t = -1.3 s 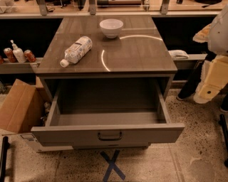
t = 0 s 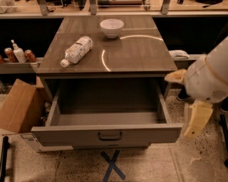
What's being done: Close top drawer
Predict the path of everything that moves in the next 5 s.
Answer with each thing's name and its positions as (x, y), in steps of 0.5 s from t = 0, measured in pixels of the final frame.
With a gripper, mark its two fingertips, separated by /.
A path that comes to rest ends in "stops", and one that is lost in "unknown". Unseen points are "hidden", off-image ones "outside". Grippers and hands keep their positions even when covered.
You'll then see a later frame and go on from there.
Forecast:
grey top drawer with black handle: (108, 112) (108, 112) (108, 112) (108, 112) (108, 110) (108, 109) (108, 108) (108, 104) (108, 102) (108, 100) (108, 98)
robot gripper with yellow fingers: (165, 78)/(185, 138) (156, 101)/(177, 158) (153, 115)/(171, 165) (153, 125)/(166, 163) (152, 132)/(161, 156) (151, 140)/(155, 149) (150, 142)/(153, 145) (149, 138)/(152, 142) (146, 129)/(149, 133) (141, 122)/(144, 126) (137, 116)/(139, 119)

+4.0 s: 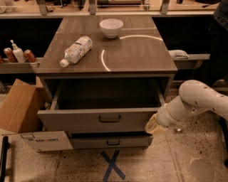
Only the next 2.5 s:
grey top drawer with black handle: (108, 102) (108, 100) (108, 98) (108, 96) (108, 94) (108, 93)
robot gripper with yellow fingers: (146, 129)/(149, 133) (141, 122)/(144, 126) (137, 116)/(139, 119) (134, 110)/(136, 113) (133, 107)/(135, 110) (134, 105)/(137, 108)

